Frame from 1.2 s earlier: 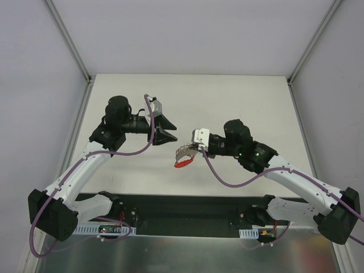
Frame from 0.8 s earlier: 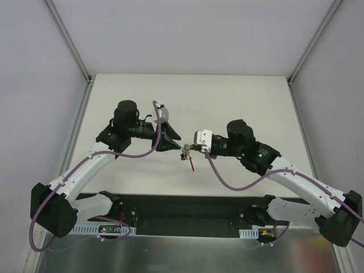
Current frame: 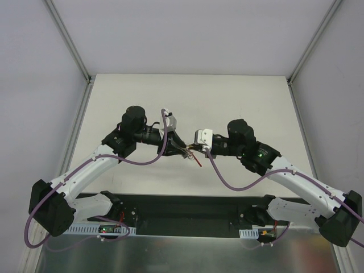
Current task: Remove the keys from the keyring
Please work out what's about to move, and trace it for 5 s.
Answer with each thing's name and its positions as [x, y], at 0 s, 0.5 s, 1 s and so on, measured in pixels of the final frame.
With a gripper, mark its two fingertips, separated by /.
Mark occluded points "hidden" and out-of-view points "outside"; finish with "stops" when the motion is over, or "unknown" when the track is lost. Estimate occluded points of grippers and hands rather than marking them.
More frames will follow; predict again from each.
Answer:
metal keyring holder with red handle: [192, 155] [193, 155] [193, 155] [192, 154] [192, 152] [190, 151] [187, 146] [184, 140] [179, 139] [174, 141] [164, 137]
key with yellow tag: [191, 147] [191, 146] [191, 144] [191, 144] [191, 141] [191, 143] [193, 145] [196, 146] [222, 132] hidden [232, 149]
robot's left gripper: [187, 146]/[187, 152] [188, 147]/[188, 148] [188, 145]/[188, 149] [188, 148]/[188, 149] [186, 143]/[186, 144] [183, 141]/[184, 142] [181, 136]/[182, 137] [179, 132]/[179, 132] [173, 134]/[174, 134] [167, 137]/[168, 137] [156, 135]/[156, 135]
robot's right gripper: [189, 147]/[189, 147] [189, 146]/[189, 146] [189, 146]/[189, 146] [188, 145]/[188, 145] [188, 142]/[188, 142] [188, 145]/[188, 145] [188, 152]/[188, 152] [193, 147]/[193, 147] [221, 136]/[221, 136] [228, 146]/[233, 147] [229, 136]/[248, 137]

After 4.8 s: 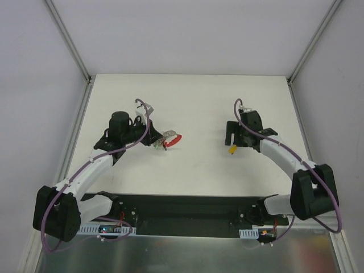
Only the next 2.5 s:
metal keyring holder with red handle: [169, 139] [156, 133] [157, 138] stops
robot's left gripper: [162, 134]/[162, 134] [151, 133]/[152, 133] [152, 137]/[158, 138] [151, 123]/[163, 133] [150, 125]/[162, 140] unknown
robot's right gripper: [226, 141]/[243, 142] [227, 141]/[246, 140] [226, 146]/[246, 144] [231, 147]/[250, 144] [239, 149]/[259, 148] unknown

